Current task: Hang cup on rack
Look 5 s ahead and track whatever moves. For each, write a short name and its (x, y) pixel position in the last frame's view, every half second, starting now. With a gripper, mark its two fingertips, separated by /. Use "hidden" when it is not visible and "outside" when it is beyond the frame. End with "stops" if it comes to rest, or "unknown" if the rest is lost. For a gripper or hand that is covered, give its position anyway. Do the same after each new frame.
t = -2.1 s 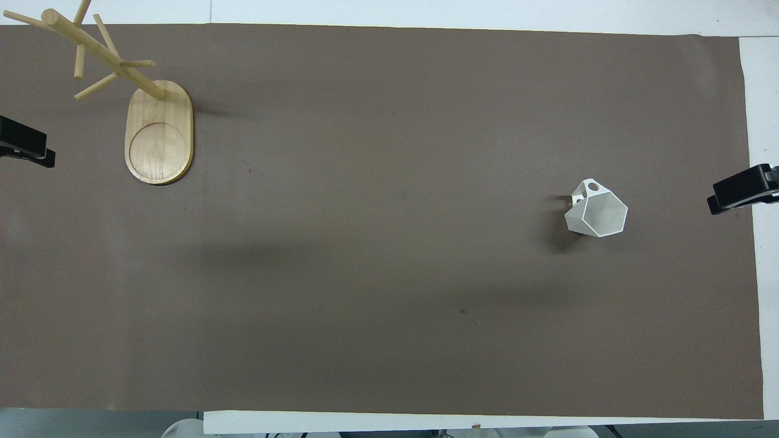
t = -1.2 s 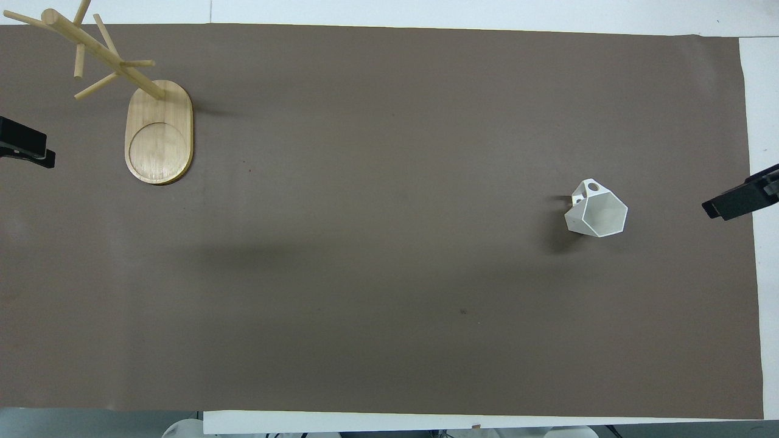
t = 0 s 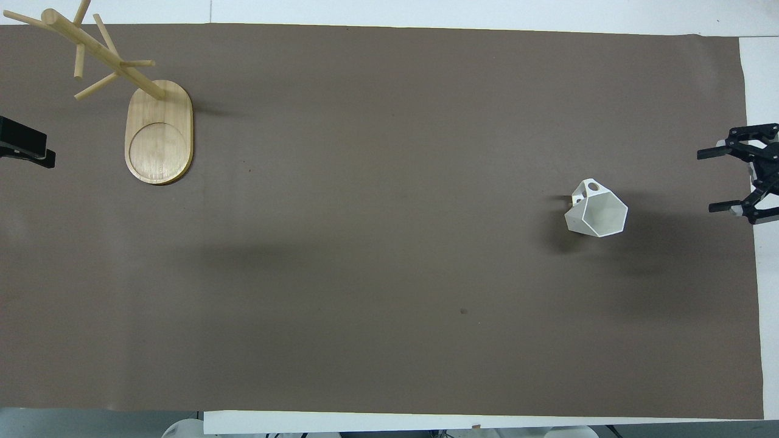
white hexagonal cup: (596, 209) (596, 209) (596, 209) (596, 209) (595, 209) (595, 210) (594, 212) (590, 209) (546, 182) (432, 148) (345, 153)
robot's left gripper: (44, 159)/outside (44, 159)/outside (44, 160)/outside (44, 160)/outside (44, 160)/outside (44, 160)/outside (44, 160)/outside (44, 160)/outside (44, 160)/outside (45, 160)/outside (140, 160)/(78, 171)
robot's right gripper: (696, 156)/(708, 205) (654, 174)/(665, 220) (632, 174)/(642, 219) (616, 182)/(624, 226) (597, 186)/(606, 229) (590, 195)/(599, 238) (580, 201)/(590, 243) (574, 206)/(583, 240) (530, 169)/(538, 206) (415, 139)/(416, 177) (340, 141)/(332, 177)

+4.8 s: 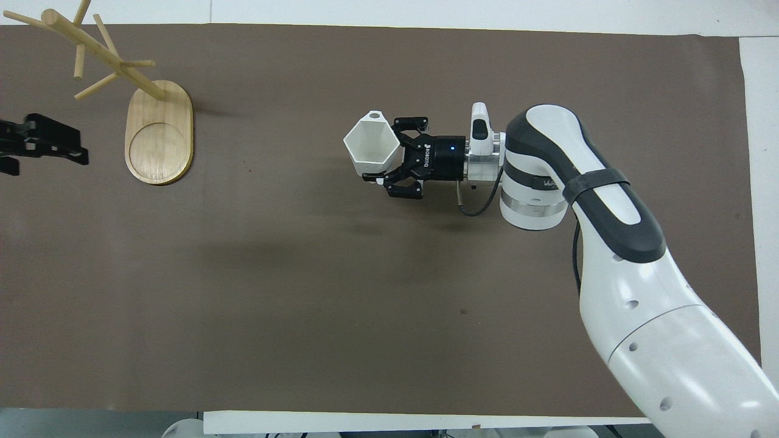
white hexagonal cup: (372, 144) (298, 169) (278, 178) (280, 180) (280, 180) (279, 172) (256, 124) (188, 99) (172, 93) (170, 77) (162, 81)
robot's left gripper: (78, 157)/(13, 167) (212, 157)/(154, 174) (250, 156)/(196, 175) (271, 184)/(223, 202) (257, 195)/(250, 198) (253, 189)/(252, 190) (235, 135)/(234, 137) (168, 126)/(167, 127) (160, 117)/(159, 118) (155, 101)/(154, 102) (146, 105)/(145, 107)
robot's right gripper: (365, 138)/(361, 174) (297, 163)/(288, 200) (280, 172)/(271, 210) (279, 172)/(271, 210) (278, 172)/(269, 211) (288, 158)/(274, 206) (348, 116)/(335, 163) (458, 107)/(459, 155) (575, 133)/(581, 179) (690, 137)/(671, 187) (769, 186)/(711, 207)

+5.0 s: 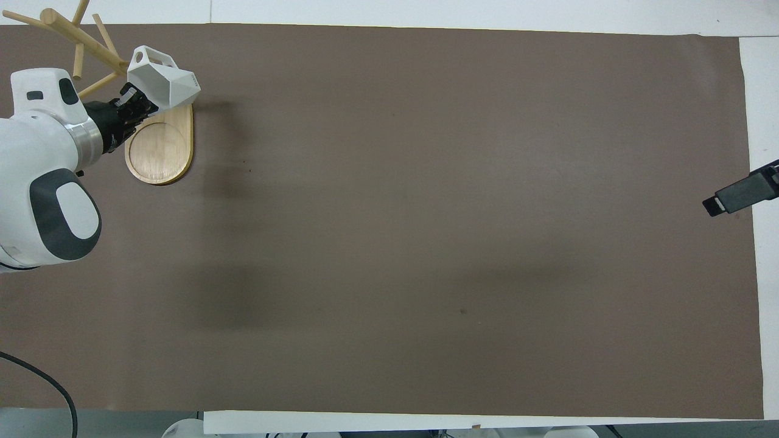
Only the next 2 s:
robot's left gripper: (147, 105)/(146, 106) (139, 110)/(136, 114) (140, 113)/(109, 142) (77, 167)/(16, 180) (29, 176)/outside
robot's right gripper: (767, 183)/(711, 207) outside/(709, 210) (778, 212)/(706, 213) outside/(709, 213) outside/(714, 210)

